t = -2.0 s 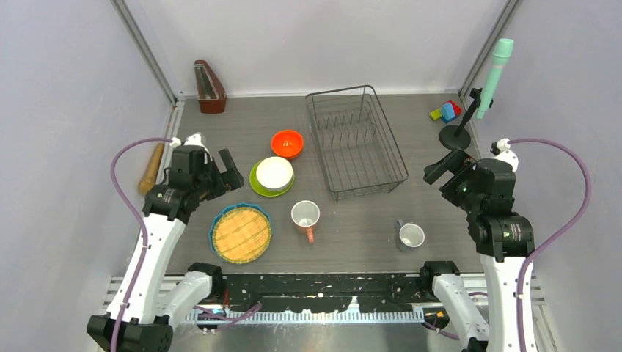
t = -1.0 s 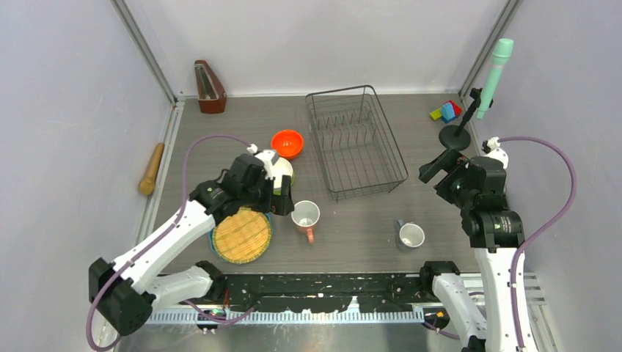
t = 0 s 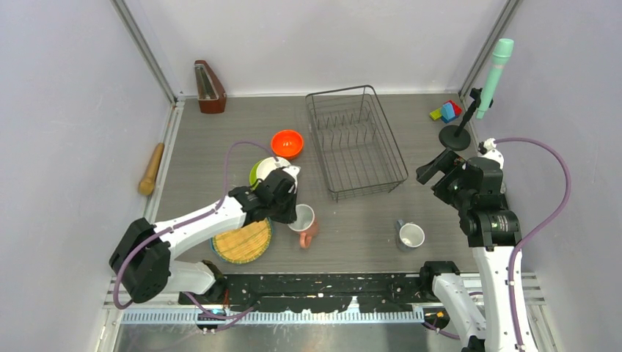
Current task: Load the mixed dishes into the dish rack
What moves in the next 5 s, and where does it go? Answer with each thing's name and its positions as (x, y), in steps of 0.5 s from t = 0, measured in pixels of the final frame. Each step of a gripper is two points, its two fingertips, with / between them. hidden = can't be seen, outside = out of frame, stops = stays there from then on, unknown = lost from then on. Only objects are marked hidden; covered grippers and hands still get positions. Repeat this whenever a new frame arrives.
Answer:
pink mug with white interior: (303, 223) (295, 209) (287, 179) (298, 152) (305, 140) (309, 139) (310, 138) (305, 149) (296, 186) (301, 222) (303, 229)
robot's left gripper: (293, 216)/(295, 217) (282, 200)/(284, 200) (269, 172)/(271, 172) (288, 147)/(289, 146) (295, 136)/(296, 135) (298, 135)/(298, 135) (301, 135)/(301, 135) (299, 142)/(300, 142) (290, 193)/(292, 193) (290, 221)/(293, 221) (277, 208)/(303, 214)
robot's right gripper: (419, 169)/(443, 187) (401, 168)/(421, 184) (367, 163)/(378, 177) (329, 168)/(336, 178) (312, 164)/(317, 171) (306, 160)/(309, 167) (303, 156)/(303, 157) (304, 155)/(314, 166) (351, 172)/(377, 178) (357, 174)/(384, 180) (359, 173)/(386, 179)

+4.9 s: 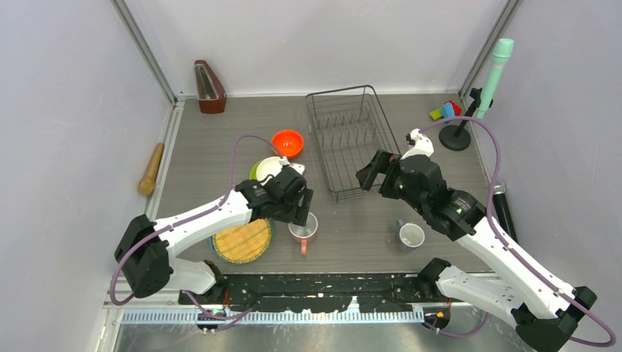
white bowl: (275, 174) (275, 174) (275, 174) (275, 171) (291, 156) (300, 142) (302, 142) (304, 144) (305, 143) (309, 146) (331, 150)
robot's left gripper: (281, 213)/(304, 219) (249, 180)/(274, 177) (246, 178)/(261, 171) (260, 180)/(260, 180) (279, 163)/(279, 163) (289, 150)/(290, 150) (292, 151)/(292, 150) (294, 152)/(295, 152) (295, 151)/(295, 151) (294, 152)/(296, 151) (294, 156)/(302, 146)
robot's right gripper: (359, 173)/(386, 179) (359, 173)/(386, 179) (358, 171)/(386, 177) (353, 176)/(381, 181) (336, 174)/(362, 177) (306, 152)/(327, 157) (300, 144)/(320, 148) (301, 144)/(320, 148) (303, 145)/(323, 149) (304, 145)/(321, 149) (324, 149)/(345, 152)

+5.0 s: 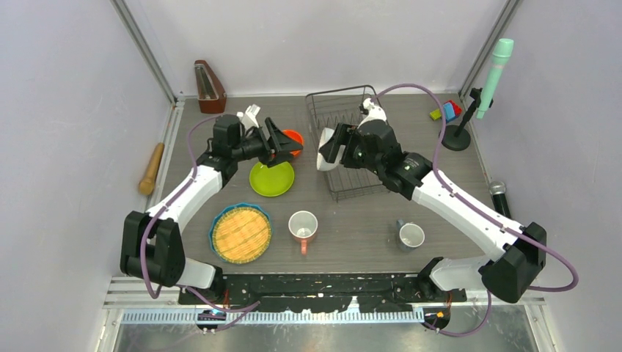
white bowl: (330, 150) (361, 141) (367, 156) (372, 168) (374, 175) stops
orange bowl: (287, 144) (287, 144) (287, 144) (287, 144) (287, 144) (287, 144) (287, 144) (288, 144) (293, 146) (306, 151) (312, 152)
robot's left gripper: (294, 156)/(302, 146) (293, 163)/(306, 155) (280, 169)/(297, 162) (277, 170)/(295, 164) (273, 174)/(292, 168) (269, 173)/(289, 167) (265, 163)/(281, 155) (270, 149)/(279, 144) (277, 148)/(278, 147) (297, 157)/(298, 156) (305, 163)/(306, 163)
robot's right gripper: (323, 149)/(345, 152) (351, 136)/(378, 134) (359, 158)/(380, 149) (360, 169)/(380, 159) (361, 177)/(382, 166) (355, 179)/(379, 169) (351, 157)/(379, 152) (355, 151)/(385, 149) (350, 163)/(379, 161) (318, 168)/(336, 171) (313, 161)/(329, 163)

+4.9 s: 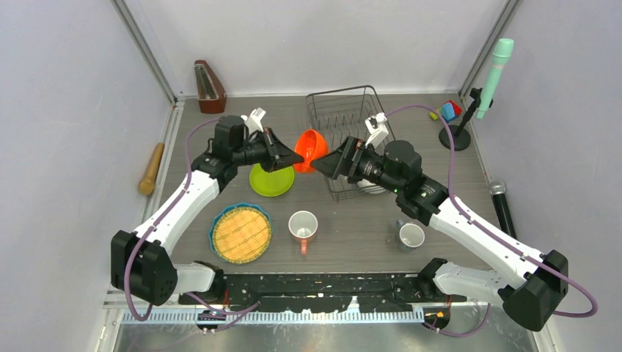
orange bowl: (311, 151) (318, 157) (337, 154) (346, 160) hidden hidden hidden (339, 170) (341, 169) (341, 168) (339, 162)
robot's left gripper: (302, 160)/(303, 159) (309, 166)/(310, 165) (301, 181)/(315, 172) (277, 184)/(295, 179) (266, 190)/(285, 186) (261, 191)/(281, 188) stops
robot's right gripper: (313, 162)/(329, 164) (318, 159)/(331, 162) (333, 157)/(352, 160) (333, 156)/(356, 153) (333, 157)/(355, 150) (338, 175)/(349, 157) (342, 172)/(348, 153) (339, 181)/(347, 156) (338, 166)/(357, 145) (341, 150)/(342, 150) (338, 171)/(338, 171)

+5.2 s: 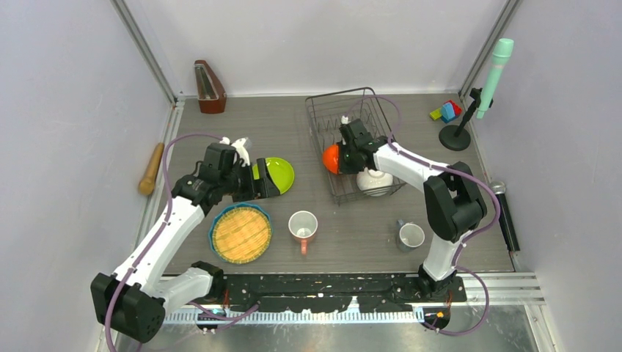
robot's right gripper: (340, 172)/(340, 172) (331, 155)/(333, 155) (335, 159)/(362, 158) (335, 156)/(359, 157) (335, 151)/(354, 155) (337, 147)/(351, 151) (336, 150)/(350, 150) (336, 152)/(358, 151) (335, 145)/(356, 148) (336, 143)/(349, 146) (335, 148)/(350, 148)

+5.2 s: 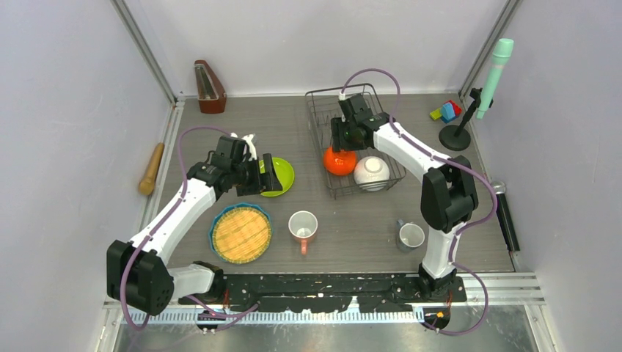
green plate: (272, 177) (272, 177) (272, 177) (272, 177) (272, 177) (272, 177) (276, 169) (285, 157) (305, 142) (314, 146) (317, 150)
robot's left gripper: (261, 191)/(281, 187) (261, 191)/(281, 187) (263, 192)/(284, 188) (245, 188)/(270, 179) (240, 201)/(263, 189) (251, 193)/(263, 183) (257, 180)/(258, 180) (261, 166)/(261, 165) (286, 152)/(286, 151) (293, 154)/(293, 154) (293, 156)/(295, 154)
robot's right gripper: (336, 149)/(351, 148) (339, 150)/(354, 147) (329, 160)/(353, 157) (344, 140)/(373, 140) (346, 167)/(372, 169) (355, 157)/(379, 159) (357, 158)/(380, 160) (338, 162)/(357, 165) (322, 152)/(334, 155) (329, 145)/(341, 148) (340, 149)/(340, 149)

